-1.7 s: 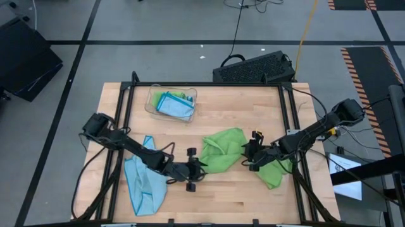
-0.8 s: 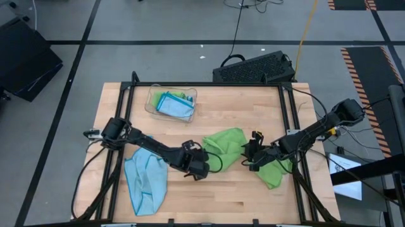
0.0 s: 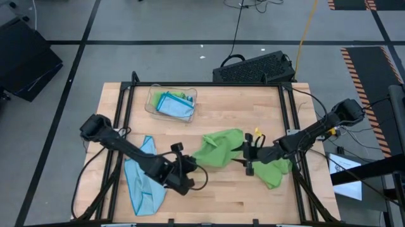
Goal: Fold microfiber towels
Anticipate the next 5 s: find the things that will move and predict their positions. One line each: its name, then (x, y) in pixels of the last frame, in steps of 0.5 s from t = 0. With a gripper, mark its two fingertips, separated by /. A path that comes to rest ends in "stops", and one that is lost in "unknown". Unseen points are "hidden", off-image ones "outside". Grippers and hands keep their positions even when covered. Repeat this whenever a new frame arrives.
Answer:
green microfiber towel: (220, 148) (219, 149) (218, 149) (214, 151) (207, 157) (206, 160) (206, 161) (207, 163) (211, 160) (214, 158) (216, 158)
robot's left gripper: (195, 158)/(195, 158) (197, 160)/(197, 161) (196, 163)/(196, 163) (190, 164)/(190, 165) (184, 179)/(184, 179) (185, 179)/(185, 180) (185, 180)/(185, 180) (185, 179)/(185, 180) (187, 175)/(187, 176) (188, 169)/(188, 171) (200, 172)/(200, 180)
robot's right gripper: (231, 158)/(231, 151) (222, 163)/(222, 152) (214, 172)/(212, 163) (217, 154)/(217, 153) (216, 145)/(217, 138) (207, 150)/(207, 143) (201, 156)/(201, 150) (207, 163)/(207, 162) (219, 168)/(219, 168) (229, 158)/(229, 158) (229, 158)/(229, 158)

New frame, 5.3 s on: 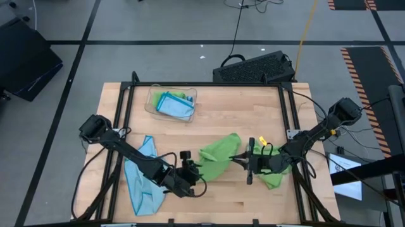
robot's left gripper: (203, 165)/(203, 173) (218, 159)/(219, 166) (213, 156)/(213, 157) (210, 154)/(210, 155) (210, 152)/(210, 152) (210, 152)/(210, 153) (209, 153)/(210, 153) (208, 163)/(208, 165) (216, 157)/(217, 163) (219, 152)/(219, 154) (216, 152)/(216, 152)
robot's right gripper: (229, 158)/(229, 158) (229, 158)/(229, 158) (231, 170)/(230, 168) (231, 172)/(230, 164) (223, 171)/(222, 163) (217, 175)/(216, 167) (216, 172)/(216, 172) (224, 153)/(224, 153) (224, 153)/(225, 153) (223, 157)/(223, 156) (225, 161)/(226, 154)

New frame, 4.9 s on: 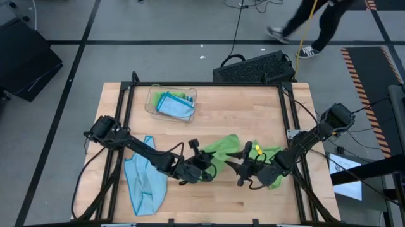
robot's left gripper: (216, 152)/(216, 152) (216, 152)/(216, 152) (217, 152)/(217, 152) (218, 156)/(218, 156) (219, 158)/(219, 158) (218, 158)/(219, 158) (217, 161)/(217, 162) (216, 165)/(216, 166) (215, 163)/(215, 163) stops
robot's right gripper: (225, 161)/(226, 154) (222, 161)/(224, 153) (218, 162)/(219, 156) (223, 154)/(223, 154) (223, 160)/(224, 157) (221, 163)/(222, 158) (220, 163)/(222, 152) (219, 173)/(219, 165) stops

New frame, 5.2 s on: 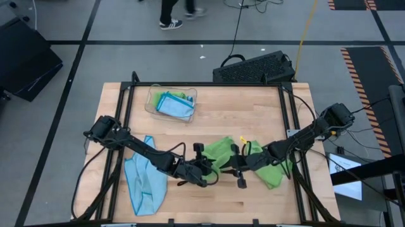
robot's left gripper: (216, 161)/(216, 161) (215, 160)/(215, 160) (216, 157)/(216, 158) (215, 155)/(215, 156) (215, 154)/(215, 154) (215, 153)/(215, 153) (213, 153)/(213, 154) (212, 168)/(213, 174) (204, 173)/(204, 179) (198, 177)/(198, 184) (203, 194)/(201, 202)
robot's right gripper: (220, 172)/(220, 169) (222, 175)/(222, 173) (221, 174)/(220, 167) (217, 172)/(217, 164) (216, 167)/(217, 160) (216, 165)/(216, 162) (218, 162)/(218, 162) (224, 163)/(224, 163) (232, 154)/(232, 154) (238, 149)/(238, 149) (244, 143)/(244, 143)

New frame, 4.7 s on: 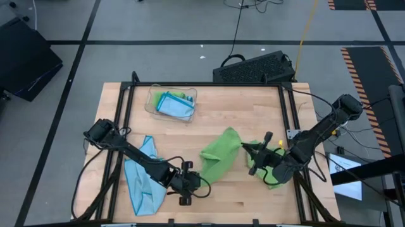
green microfiber towel: (219, 155) (222, 161) (232, 154) (234, 153) (234, 154) (234, 153) (221, 151) (215, 155) (215, 164) (215, 168) (215, 168)
robot's left gripper: (197, 182)/(197, 189) (205, 199)/(202, 206) (201, 174)/(202, 180) (209, 175)/(209, 181) (212, 172)/(211, 182) (212, 177)/(211, 177) (196, 151)/(196, 151) (193, 183)/(193, 183) (195, 196)/(193, 205) (196, 196)/(194, 207) (195, 201)/(192, 211)
robot's right gripper: (241, 144)/(241, 144) (245, 143)/(245, 143) (250, 137)/(250, 137) (250, 138)/(250, 137) (249, 138)/(250, 138) (249, 139)/(250, 138) (239, 143)/(239, 143) (232, 164)/(232, 164) (238, 171)/(238, 171) stops

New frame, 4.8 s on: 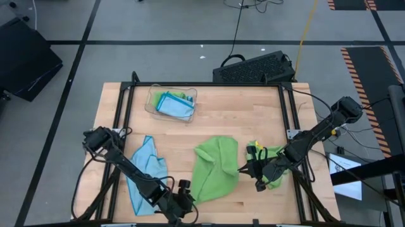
robot's left gripper: (195, 201)/(192, 211) (195, 200)/(193, 211) (197, 199)/(197, 209) (193, 196)/(194, 206) (193, 194)/(194, 205) (190, 195)/(190, 195) (185, 187)/(185, 189) (179, 192)/(179, 200) (192, 208)/(186, 216) (193, 203)/(185, 210) (188, 196)/(180, 203)

